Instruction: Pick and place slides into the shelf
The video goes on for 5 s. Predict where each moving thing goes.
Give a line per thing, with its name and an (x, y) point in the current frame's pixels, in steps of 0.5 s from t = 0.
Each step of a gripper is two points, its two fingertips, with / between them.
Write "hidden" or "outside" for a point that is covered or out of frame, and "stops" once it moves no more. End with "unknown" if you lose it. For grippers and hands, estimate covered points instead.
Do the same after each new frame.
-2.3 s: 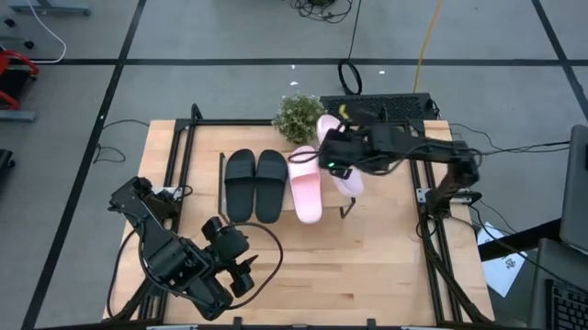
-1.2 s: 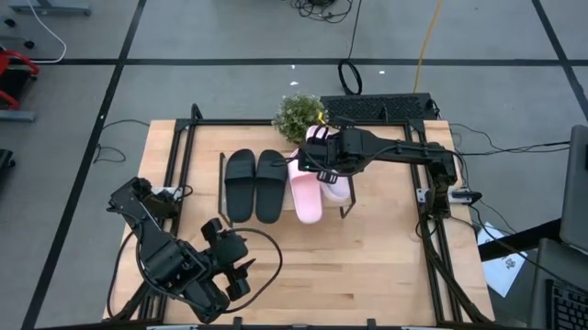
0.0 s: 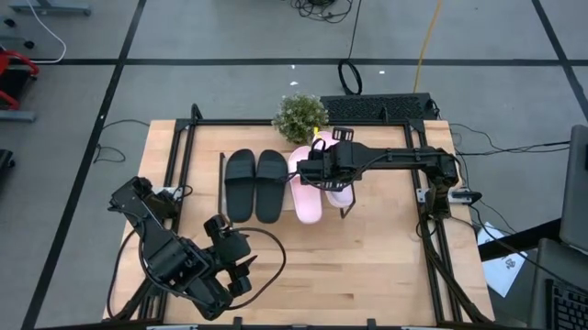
pink slide: (334, 170) (332, 172) (331, 173) (331, 175) (330, 177) (329, 175) (328, 174) (335, 193) (328, 199) (326, 184) (352, 159)
robot's right gripper: (334, 156)/(334, 156) (328, 158)/(328, 158) (333, 158)/(333, 158) (332, 160)/(332, 160) (331, 160)/(331, 160) (332, 157)/(332, 157) (329, 155)/(329, 155) (337, 169)/(337, 169) (329, 185)/(329, 185) (329, 166)/(329, 166) (355, 128)/(355, 128)

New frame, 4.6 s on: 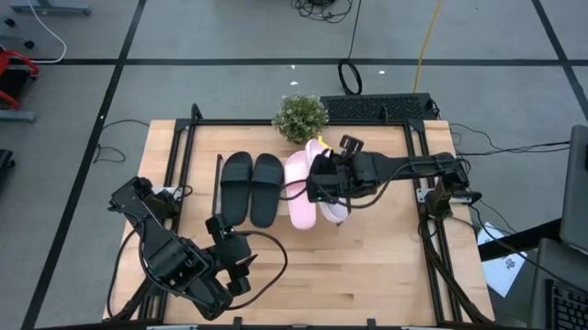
pink slide: (326, 181) (359, 154) (376, 142) (380, 155) (386, 166) (369, 165) (348, 172) (336, 181) (330, 181) stops
robot's left gripper: (250, 235)/(257, 254) (251, 233)/(258, 252) (259, 213)/(268, 231) (260, 213)/(268, 231) (260, 212)/(269, 230) (262, 209)/(271, 226) stops
robot's right gripper: (330, 161)/(330, 161) (366, 121)/(366, 121) (379, 124)/(379, 124) (381, 132)/(381, 132) (395, 160)/(395, 160) (374, 151)/(374, 151) (342, 146)/(342, 146) (336, 163)/(336, 163) (334, 160)/(334, 160) (329, 162)/(329, 162) (329, 162)/(329, 162)

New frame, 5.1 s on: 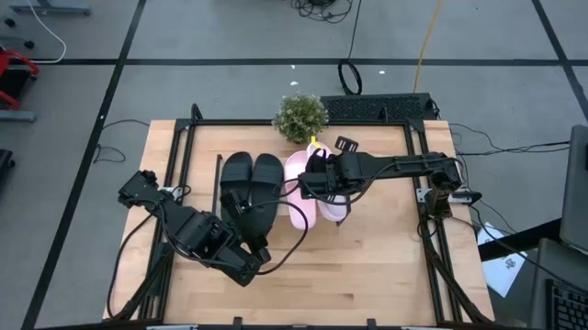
pink slide: (327, 182) (328, 181) (330, 181) (331, 181) (331, 181) (331, 181) (331, 182) (332, 185) (332, 190) (332, 195) (331, 196)
robot's right gripper: (329, 162)/(329, 162) (330, 160)/(330, 160) (334, 162)/(334, 162) (336, 164)/(336, 164) (335, 165)/(335, 165) (334, 169)/(334, 169) (334, 174)/(334, 174) (334, 181)/(335, 178) (338, 183)/(341, 178) (339, 192)/(342, 187) (341, 188)/(344, 183)

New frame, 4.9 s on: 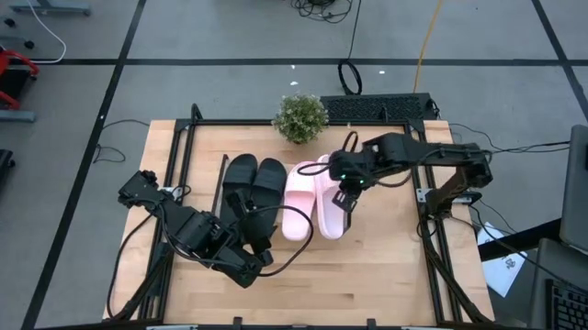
robot's left gripper: (269, 207)/(277, 225) (288, 221)/(291, 242) (301, 233)/(302, 254) (316, 230)/(311, 245) (328, 227)/(321, 240) (326, 228)/(317, 239) (331, 228)/(321, 237) (329, 230)/(325, 233) (334, 230)/(333, 232) stops
robot's right gripper: (341, 189)/(344, 185) (335, 184)/(337, 179) (338, 184)/(340, 178) (352, 155)/(355, 150) (368, 129)/(371, 124) stops

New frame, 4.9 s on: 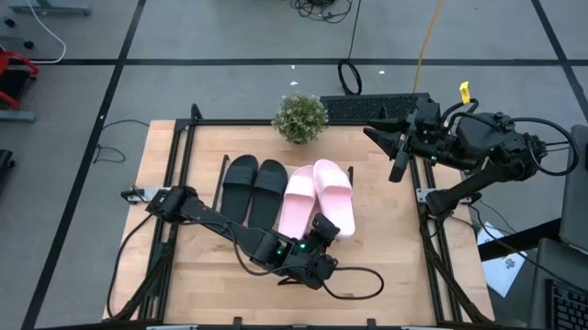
pink slide: (334, 199) (337, 200) (339, 217) (335, 212) (332, 208) (334, 208) (338, 212) (339, 209) (340, 206) stops
robot's left gripper: (337, 232)/(336, 234) (338, 234)/(337, 236) (336, 251)/(335, 253) (330, 246)/(329, 248) (327, 243)/(325, 244) (331, 246)/(330, 247) (335, 249)/(334, 250) (336, 244)/(336, 245) (337, 242)/(337, 243) stops

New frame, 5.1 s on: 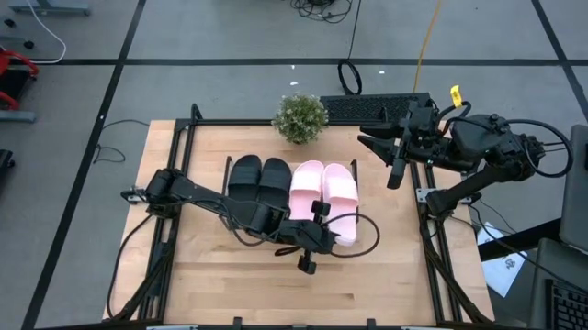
pink slide: (340, 204) (343, 200) (344, 197) (341, 193) (335, 188) (329, 183) (327, 185) stops
pink slide: (305, 199) (308, 197) (308, 196) (307, 191) (301, 187) (296, 184) stops
black slide: (243, 191) (246, 191) (246, 191) (244, 190) (239, 191) (234, 191) stops
black slide: (274, 194) (276, 194) (276, 193) (275, 191) (271, 190) (265, 189) stops
wooden shelf with black frame: (289, 193) (292, 191) (292, 191) (291, 187) (288, 185) (283, 184) stops
robot's left gripper: (337, 239)/(337, 240) (342, 236)/(341, 237) (343, 224)/(343, 225) (341, 220)/(340, 221) (332, 215)/(332, 216) (330, 208)/(330, 209) (327, 214)/(327, 216) (324, 214)/(324, 218) (324, 209)/(324, 221) (322, 205)/(323, 222) (322, 203)/(323, 224)

